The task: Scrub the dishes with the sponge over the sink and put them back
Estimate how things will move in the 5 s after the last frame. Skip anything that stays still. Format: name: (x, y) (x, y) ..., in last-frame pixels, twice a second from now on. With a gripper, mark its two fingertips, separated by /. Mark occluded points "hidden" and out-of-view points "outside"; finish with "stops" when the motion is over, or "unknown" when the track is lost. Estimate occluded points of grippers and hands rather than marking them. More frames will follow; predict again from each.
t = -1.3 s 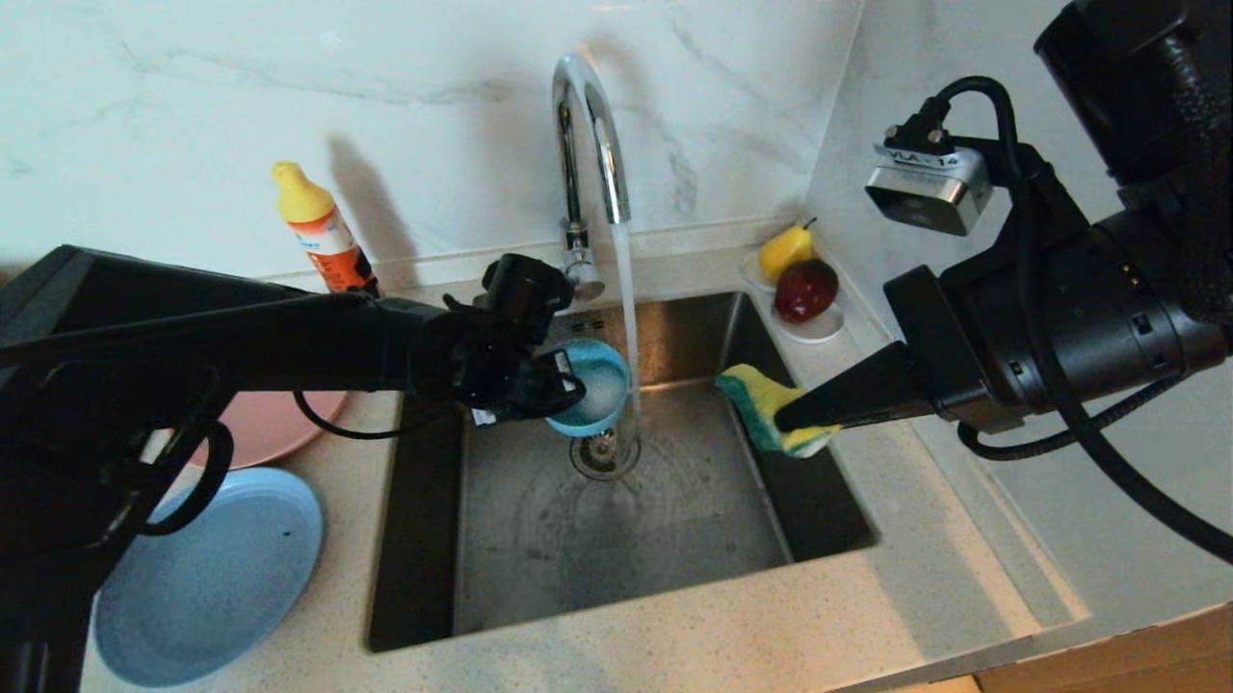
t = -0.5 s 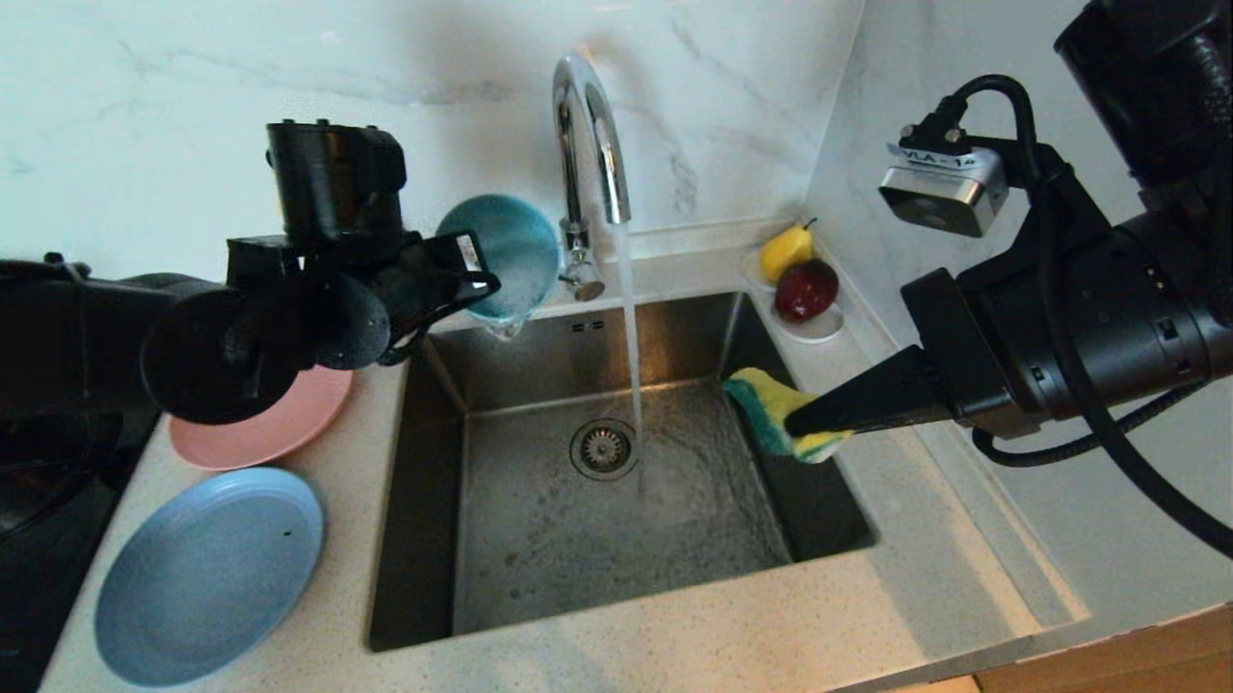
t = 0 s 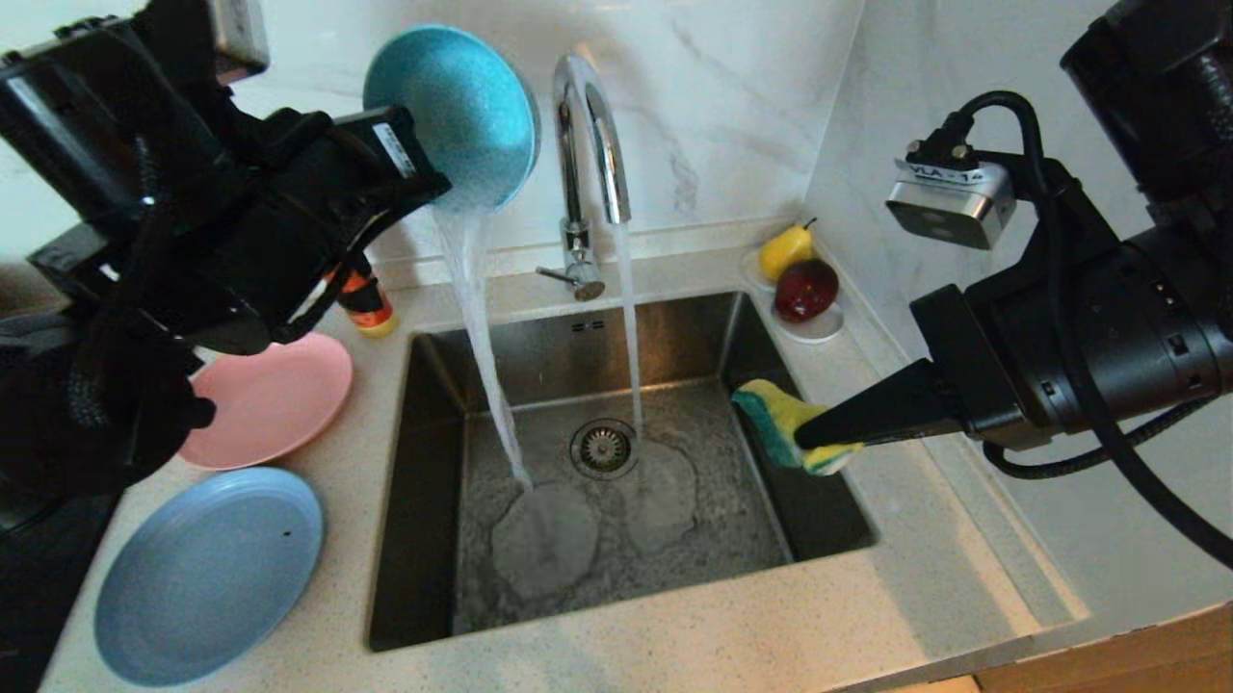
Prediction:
teal bowl: (453, 119) (435, 156) (417, 192) (371, 241) (213, 307) (79, 332) (32, 383) (0, 430) (0, 470) stops
yellow and green sponge: (796, 425) (796, 425) (796, 424) (798, 428) (805, 446) (805, 453) (807, 456) (809, 458) (805, 460) (810, 462) (821, 458)
robot's left gripper: (396, 121)/(399, 120) outside (308, 17)/(311, 17) (340, 239)/(343, 239) (139, 339)/(143, 337) (6, 367)/(9, 365) outside outside outside outside outside
robot's right gripper: (797, 449)/(799, 450) (800, 449)/(801, 449) (788, 454)/(790, 454) (800, 450)/(801, 451) (809, 472)/(811, 472) (804, 478)/(805, 478) (801, 490)/(802, 490) (812, 483)/(813, 483) (805, 486)/(807, 487) (809, 489)/(810, 489) (826, 487)/(828, 487)

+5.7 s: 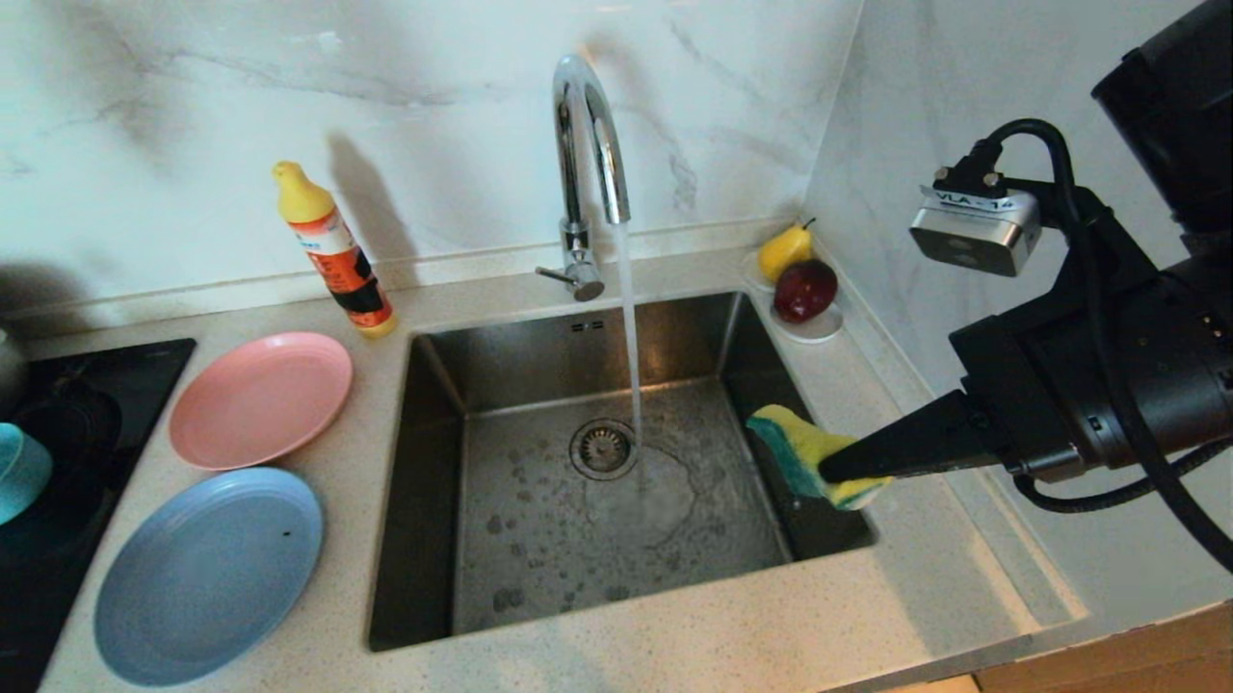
yellow and green sponge: (819, 456) (813, 458) (811, 462) (811, 471) (813, 481) (813, 487) (814, 495) stops
robot's left gripper: outside (33, 396)/(61, 382) (112, 444)/(182, 410) (132, 460)/(214, 418) (156, 450)/(230, 397) (178, 443)/(243, 384) (170, 431)/(238, 375) (165, 419)/(249, 378) (173, 423)/(256, 383) (172, 424)/(255, 384) (172, 429)/(248, 394)
robot's right gripper: (824, 483)/(825, 483) (818, 486)/(820, 486) (813, 490)/(815, 490) (815, 496)/(817, 496) (815, 509)/(817, 510) (817, 514)/(819, 514) (818, 521)/(820, 521) (825, 527)/(826, 527) (828, 525)/(830, 525) (827, 526)/(828, 526) (815, 528)/(817, 528)

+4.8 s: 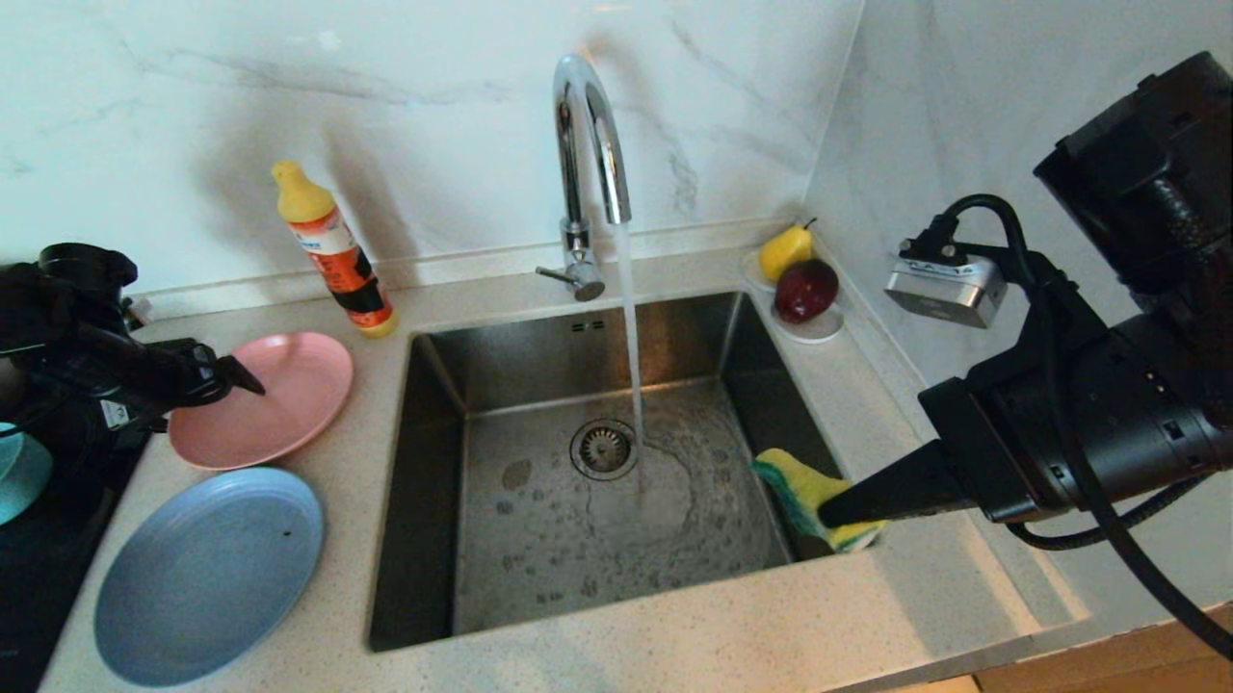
pink plate: (262, 400) (265, 397) (252, 378) (222, 381) (191, 359) (144, 283) (94, 200) (191, 236) (342, 315) (493, 395) (580, 399)
yellow and green sponge: (819, 500) (806, 502) (788, 496) (786, 497) (786, 498) (789, 502) (793, 505) (798, 496) (803, 481) (809, 467) (813, 468)
robot's left gripper: (170, 429)/(254, 390) (188, 419)/(232, 398) (177, 416)/(183, 413) (134, 418)/(140, 416) (89, 383)/(90, 382) (36, 316)/(37, 315) outside (18, 176)/(19, 174) (241, 297)/(242, 296) (385, 376)/(386, 376) (483, 380)/(484, 380)
robot's right gripper: (822, 528)/(824, 528) (809, 532)/(811, 532) (789, 521)/(791, 521) (788, 523)/(789, 523) (786, 523)/(788, 523) (790, 527)/(792, 527) (795, 535)/(796, 534) (798, 524)/(800, 524) (805, 509)/(806, 509) (810, 490)/(812, 490) (814, 494)/(816, 494)

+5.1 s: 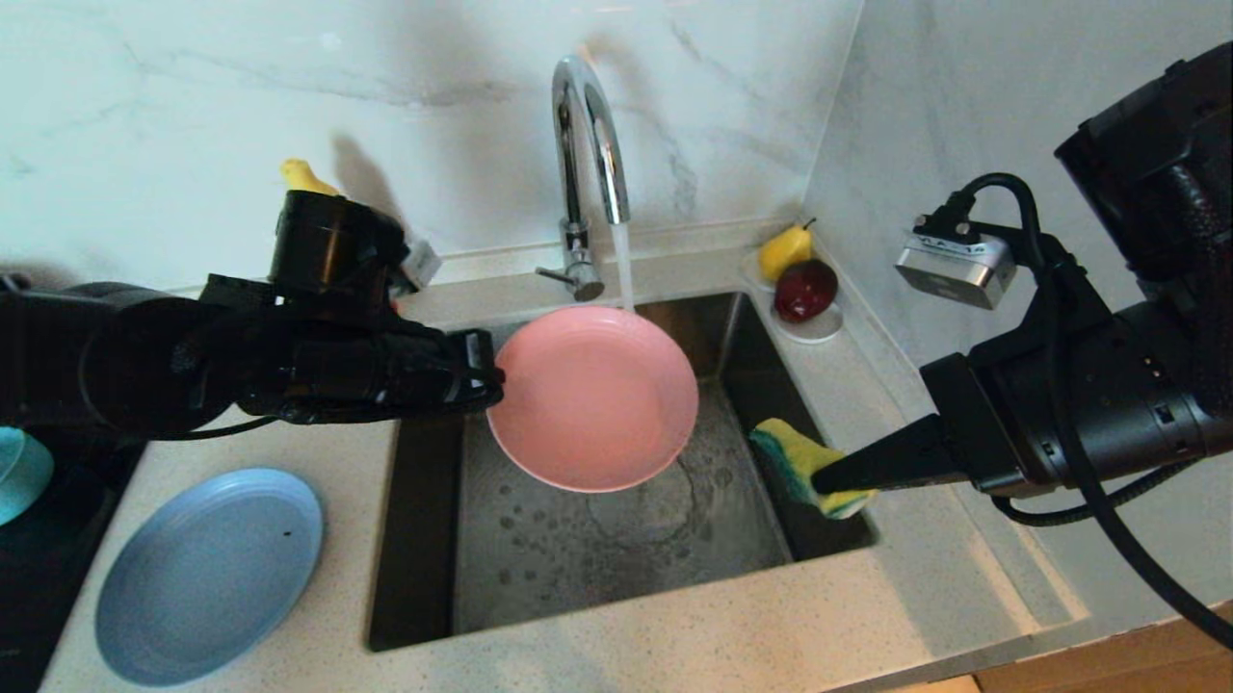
pink plate: (591, 398) (620, 404) (642, 406) (601, 386) (537, 358) (473, 314) (444, 301) (453, 349) (481, 465) (518, 541) (535, 520)
yellow and green sponge: (813, 468) (820, 462) (824, 468) (827, 472) (830, 474) (834, 479) (832, 488) (830, 507) (779, 551) (663, 584) (609, 597)
robot's left gripper: (491, 379)/(493, 379) (530, 383)/(531, 382) (554, 382)/(555, 381) (551, 391)/(552, 391) (466, 357)/(467, 357) (363, 281)/(364, 281) (310, 243)/(312, 243) (334, 302)/(335, 303) (369, 399)/(370, 399) (421, 442)/(422, 443) (454, 413)/(456, 414)
robot's right gripper: (815, 494)/(816, 494) (823, 488)/(825, 488) (827, 495)/(829, 495) (832, 499)/(833, 499) (833, 506)/(835, 506) (839, 507)/(840, 507) (838, 521)/(839, 521) (839, 541)/(841, 541) (797, 609)/(799, 608) (657, 635)/(660, 634) (567, 636)/(570, 634)

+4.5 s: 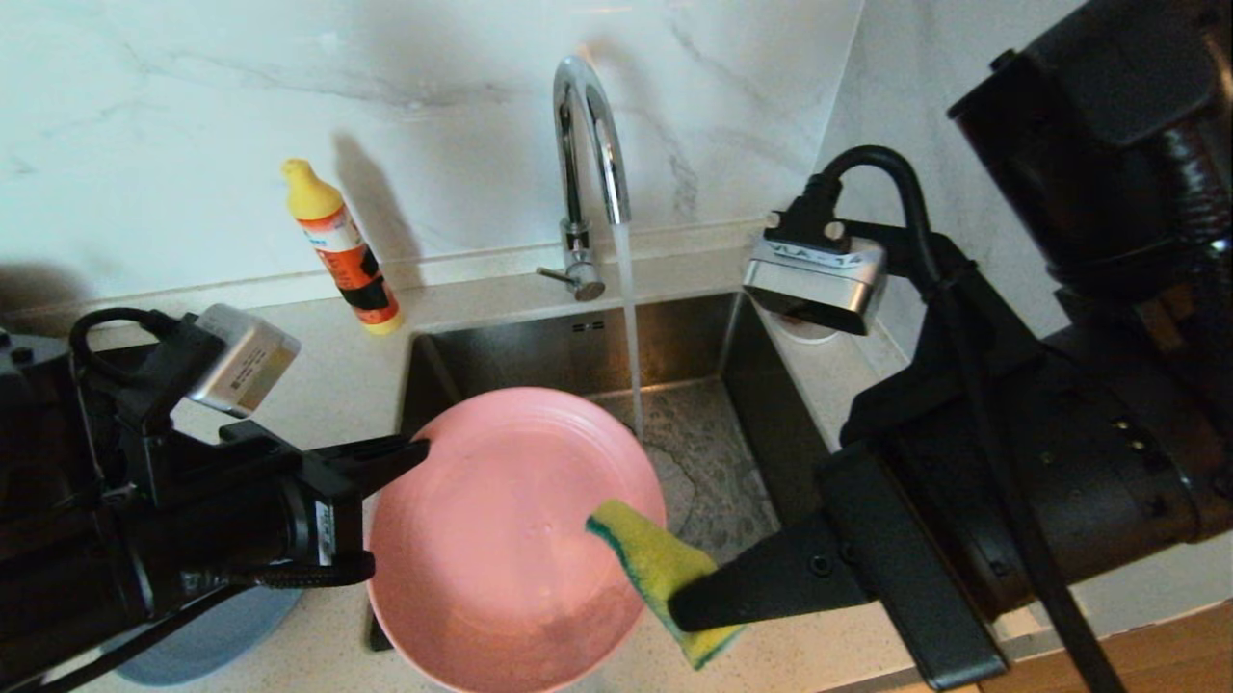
pink plate: (516, 543) (534, 522) (552, 500) (566, 484) (564, 491) (562, 497) (561, 494) (561, 482) (562, 489) (570, 504) (570, 496)
yellow and green sponge: (667, 583) (612, 596) (558, 609) (519, 611) (543, 565) (567, 520) (599, 497) (616, 510) (576, 531) (551, 501) (572, 509)
robot's left gripper: (417, 444)/(419, 445) (453, 414)/(454, 415) (471, 400)/(473, 400) (472, 408)/(473, 408) (467, 407)/(468, 408) (462, 414)/(464, 414) (458, 410)/(459, 411) (456, 396)/(457, 397) (456, 407)/(457, 407) (470, 419)/(472, 419) (474, 427)/(475, 427)
robot's right gripper: (666, 637)/(668, 635) (570, 634)/(573, 632) (527, 652)/(530, 651) (483, 665)/(486, 663) (509, 617)/(512, 617) (555, 531)/(557, 530) (596, 493)/(598, 494) (621, 526)/(623, 526) (564, 542)/(566, 542) (530, 502)/(533, 502) (566, 460)/(568, 460)

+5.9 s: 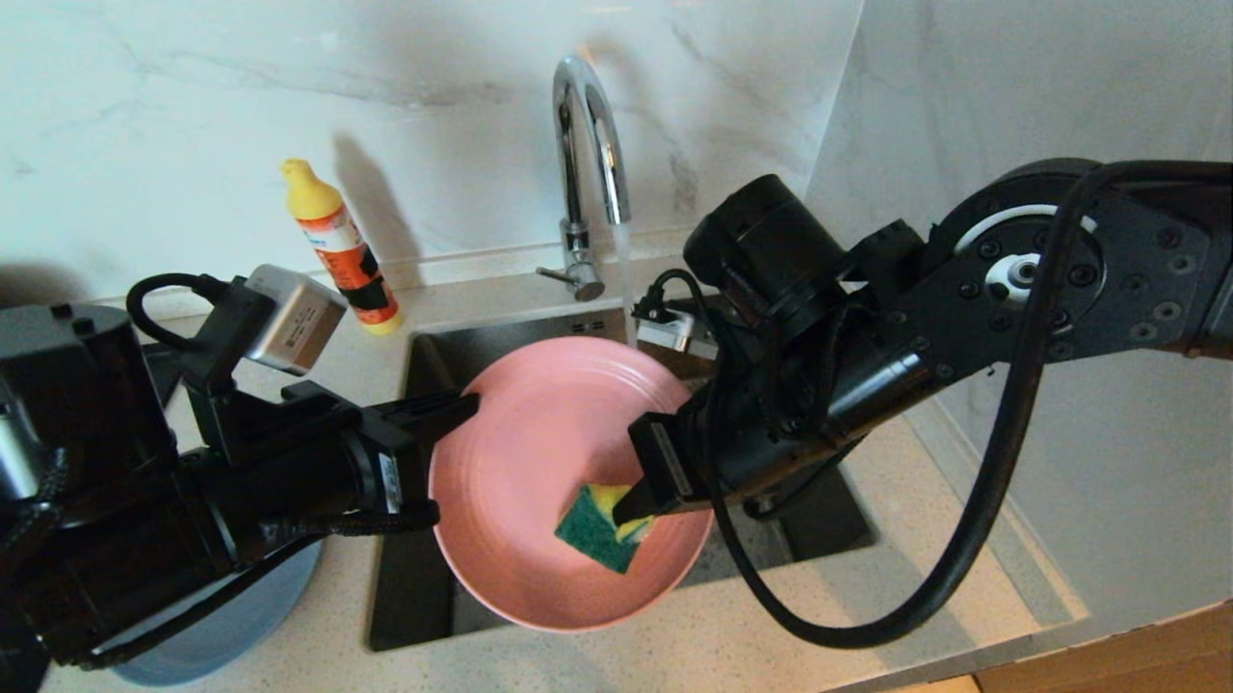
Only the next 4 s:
pink plate: (570, 483) (569, 500) (568, 516) (570, 489) (572, 462) (596, 422) (612, 383) (634, 372) (653, 390)
yellow and green sponge: (609, 524) (592, 508) (576, 493) (637, 464) (698, 435) (796, 372) (803, 387) (810, 416) (822, 424)
robot's left gripper: (466, 398)/(468, 399) (467, 416)/(469, 416) (465, 428)/(466, 428) (458, 409)/(459, 409) (456, 394)/(457, 394) (492, 383)/(493, 383) (515, 356)/(517, 356) (543, 344)/(544, 343) (567, 358)/(568, 357)
robot's right gripper: (605, 532)/(607, 532) (550, 554)/(553, 554) (572, 494)/(574, 494) (638, 498)/(639, 498) (681, 504)/(684, 504) (817, 370)/(818, 371) (808, 407)/(809, 407) (816, 439)/(818, 439) (832, 445)/(834, 445)

